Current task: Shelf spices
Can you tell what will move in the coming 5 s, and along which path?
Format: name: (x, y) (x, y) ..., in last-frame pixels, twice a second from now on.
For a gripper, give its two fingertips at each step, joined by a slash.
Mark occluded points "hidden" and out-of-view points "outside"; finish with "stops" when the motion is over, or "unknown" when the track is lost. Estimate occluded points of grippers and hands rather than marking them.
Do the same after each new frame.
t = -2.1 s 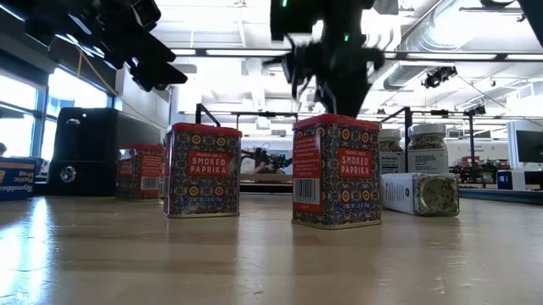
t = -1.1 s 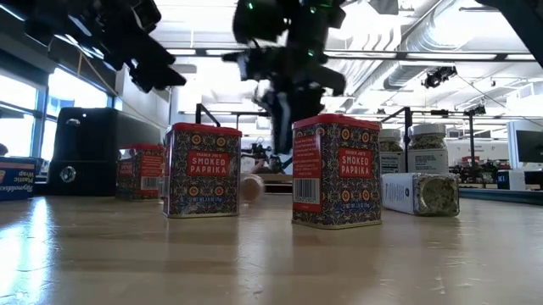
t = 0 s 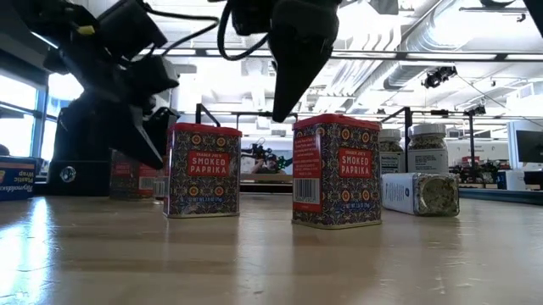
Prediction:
small white-labelled spice jar: (165, 180) (181, 151) (201, 116) (242, 126) (287, 147) hidden hidden hidden hidden hidden hidden
robot's left gripper: (182, 164)/(163, 168) (190, 176)/(177, 177) (198, 131)/(192, 128) (286, 100)/(287, 98) (300, 144)/(305, 145) (303, 144)/(310, 143) (282, 72)/(287, 67) outside (175, 1)/outside (167, 8)/outside (166, 9)/outside
robot's right gripper: (280, 120)/(280, 120) (279, 104)/(285, 98) (335, 62)/(342, 53) (354, 31)/(364, 24) (356, 32)/(367, 26) (355, 33)/(367, 27) (332, 62)/(343, 54) (266, 99)/(277, 100) (290, 130)/(292, 130) (298, 146)/(298, 146) (306, 147)/(306, 147)

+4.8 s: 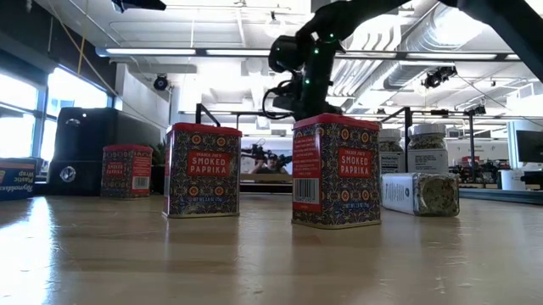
small jar of orange spice: hidden hidden hidden hidden hidden hidden hidden hidden (277, 74) (280, 112) (281, 156)
robot's left gripper: (166, 9)/outside (166, 9)/outside (167, 5)/outside (184, 26)/(167, 3) (218, 118)/(196, 113) (211, 184)/(184, 192) (211, 185)/(195, 190) (258, 69)/(253, 67) (288, 80)/(282, 71) (278, 104)/(274, 97) (288, 158)/(283, 154)
robot's right gripper: (302, 147)/(302, 147) (306, 147)/(306, 147) (293, 105)/(293, 105) (318, 38)/(318, 38) (352, 0)/(352, 0) outside outside outside outside (300, 21)/(300, 21) (284, 26)/(284, 26)

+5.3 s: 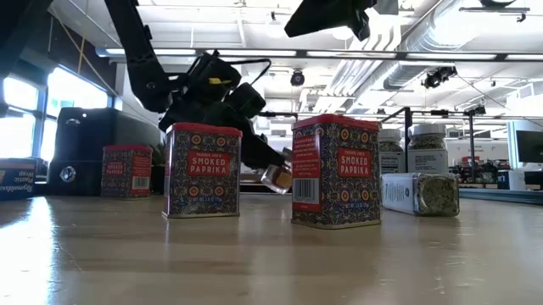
small jar of orange spice: (283, 172) (284, 177) (286, 183) (288, 188) (288, 188) hidden hidden hidden hidden hidden hidden
robot's left gripper: (289, 166)/(284, 162) (289, 152)/(282, 143) (230, 93)/(223, 82) (210, 96)/(204, 87) (208, 102)/(202, 93) (208, 102)/(202, 93) (208, 102)/(202, 93) (208, 102)/(203, 93) (206, 100)/(200, 89) (178, 96)/(168, 81) (179, 97)/(171, 83)
robot's right gripper: (287, 32)/(287, 32) (295, 62)/(298, 66) (270, 137)/(286, 141) (271, 177)/(287, 176) (273, 162)/(284, 162) (300, 133)/(311, 134) (302, 147)/(315, 147) (300, 141)/(313, 141) (275, 71)/(284, 76) (347, 49)/(333, 68) (364, 116)/(378, 117)

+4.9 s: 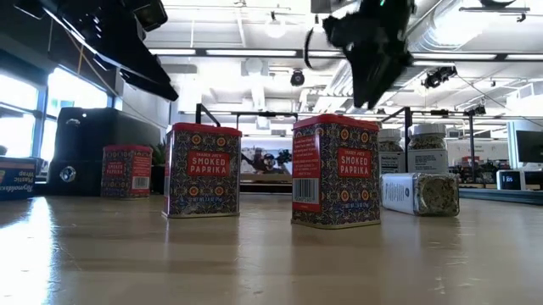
herb jar with white lid: (388, 166) (394, 166) hidden hidden hidden hidden hidden (271, 81) (282, 135) (288, 152) (288, 152)
robot's right gripper: (359, 107)/(369, 109) (372, 135)/(386, 138) (322, 126)/(338, 136) (339, 82)/(337, 92) (365, 123)/(362, 129) (360, 148)/(360, 152) (313, 94)/(317, 103) (270, 66)/(274, 72) (279, 127)/(283, 129) (282, 133)/(286, 134) (279, 132)/(281, 133)

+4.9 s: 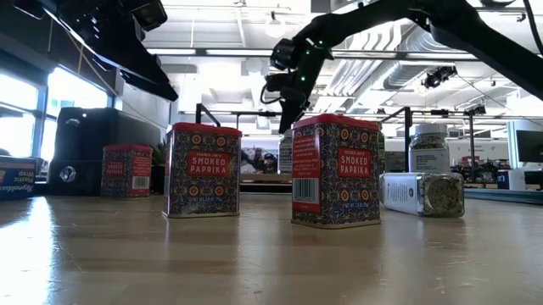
herb jar with white lid: (288, 152) (288, 152) (288, 152) (280, 152) stops
robot's right gripper: (280, 133)/(282, 133) (272, 113)/(276, 115) (292, 131)/(295, 131) (285, 135)/(286, 135) (283, 128)/(284, 127) (276, 115)/(280, 116) (271, 133)/(283, 138) (260, 130)/(270, 136) (290, 109)/(299, 112) (308, 142)/(311, 142) (307, 148)/(307, 148)

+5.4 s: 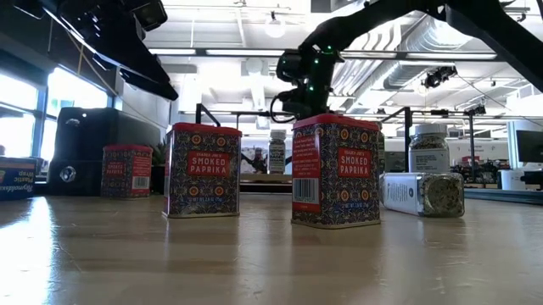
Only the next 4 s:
robot's left gripper: (179, 96)/(170, 82) (179, 96)/(170, 82) (179, 96)/(170, 82) (177, 97)/(168, 84) (171, 95)/(162, 86) (183, 84)/(174, 71) stops
robot's right gripper: (306, 148)/(306, 148) (308, 151)/(308, 151) (304, 150)/(304, 150) (296, 111)/(296, 111) (301, 48)/(301, 48) (414, 99)/(413, 104) (474, 130)/(459, 132) (456, 143)/(451, 144) (426, 142)/(429, 147)

